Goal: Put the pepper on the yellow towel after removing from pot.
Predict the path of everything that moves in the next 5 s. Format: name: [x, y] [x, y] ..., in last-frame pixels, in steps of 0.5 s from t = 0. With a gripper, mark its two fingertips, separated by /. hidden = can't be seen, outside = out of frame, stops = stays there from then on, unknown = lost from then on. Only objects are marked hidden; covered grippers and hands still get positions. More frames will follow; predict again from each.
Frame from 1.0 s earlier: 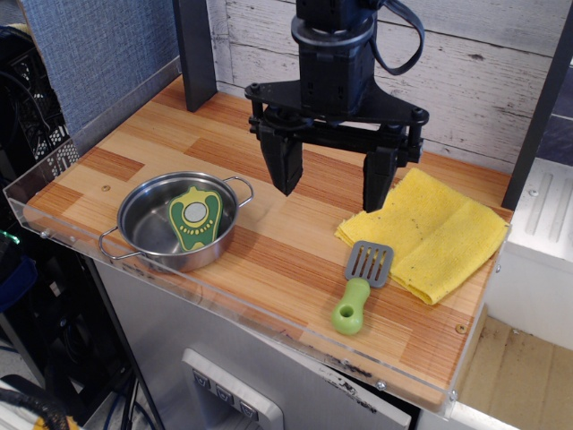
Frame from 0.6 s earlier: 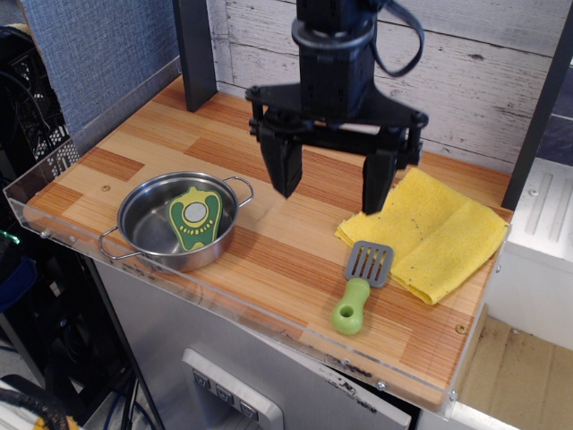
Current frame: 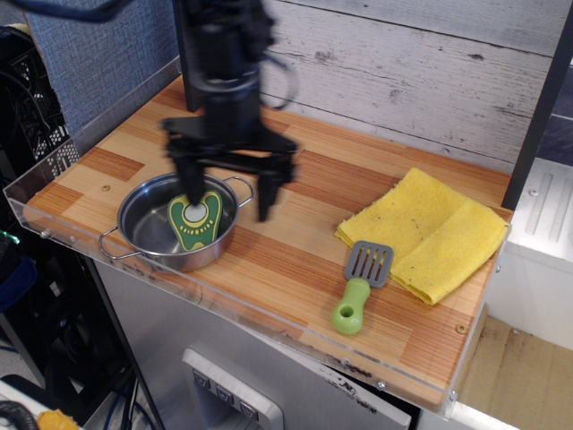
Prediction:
green toy pepper half: [195, 219] [196, 220] [193, 225] [216, 225] [215, 223] [212, 186] [355, 167] [388, 189] [397, 210] [423, 218] [411, 216]
steel pot with two handles: [177, 221] [178, 222] [183, 225] [197, 229] stops
black robot gripper: [194, 205]/[263, 220] [133, 226]/[198, 239] [147, 236]/[210, 248] [177, 243]/[234, 253] [191, 245]/[233, 252] [193, 211]/[231, 216] [333, 189]/[370, 198] [364, 212]/[399, 222] [372, 232]/[406, 242] [393, 237]/[435, 249] [372, 218]/[441, 242]

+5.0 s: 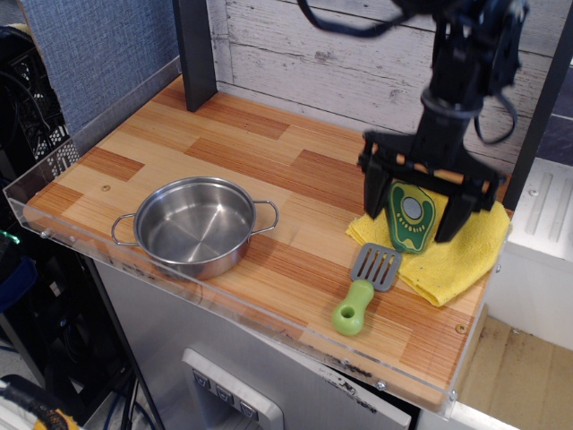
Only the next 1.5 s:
green toy pepper half: [411, 216] [403, 215] [395, 214] [395, 214]
black robot gripper: [372, 218]/[441, 242] [309, 190]/[387, 210] [246, 163]/[332, 177] [229, 165]/[316, 177]

